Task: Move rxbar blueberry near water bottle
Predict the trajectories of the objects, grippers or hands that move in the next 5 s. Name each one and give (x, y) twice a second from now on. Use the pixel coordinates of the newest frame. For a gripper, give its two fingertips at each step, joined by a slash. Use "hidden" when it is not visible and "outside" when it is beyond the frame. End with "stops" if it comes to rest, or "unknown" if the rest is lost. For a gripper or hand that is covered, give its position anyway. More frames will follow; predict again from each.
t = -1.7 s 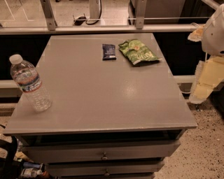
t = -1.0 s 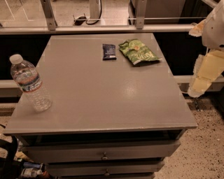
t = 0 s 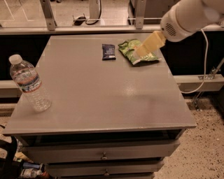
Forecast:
robot gripper: (135, 55)/(166, 25) (122, 44)/(157, 21) (111, 42)/(149, 23) (101, 43)/(143, 27) (91, 44)/(136, 31) (81, 44)/(124, 34) (80, 45)/(121, 37) (84, 46)/(124, 40) (86, 48)/(126, 44) (84, 52)/(123, 48) (86, 55)/(121, 50)

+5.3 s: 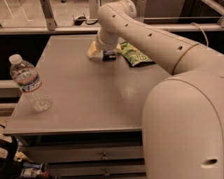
blue rxbar blueberry bar: (109, 52) (108, 52) (108, 52) (108, 49) (109, 42) (111, 36) (115, 27) (123, 23) (131, 20) (137, 32) (130, 56)
green chip bag: (136, 53) (133, 53) (130, 53) (128, 53) stops
robot gripper: (90, 56)/(120, 51) (94, 55)/(117, 51) (98, 54)/(115, 51) (101, 50)/(113, 48) (103, 43)/(115, 40) (104, 35)/(117, 32) (109, 27)/(121, 24) (117, 22)/(127, 20) (125, 21)/(132, 17) (131, 34)/(137, 29) (125, 59)/(130, 52)

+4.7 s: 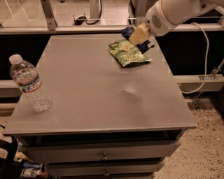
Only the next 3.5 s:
blue rxbar blueberry bar: (138, 40) (126, 64) (113, 81) (98, 90) (85, 93) (77, 94) (76, 98) (76, 108)
robot gripper: (132, 42)/(137, 36) (122, 68)/(127, 60) (110, 84)/(114, 75) (96, 94)/(99, 83) (83, 97)/(86, 85) (75, 98)/(78, 86) (74, 102)/(76, 89) (72, 111)/(75, 86)

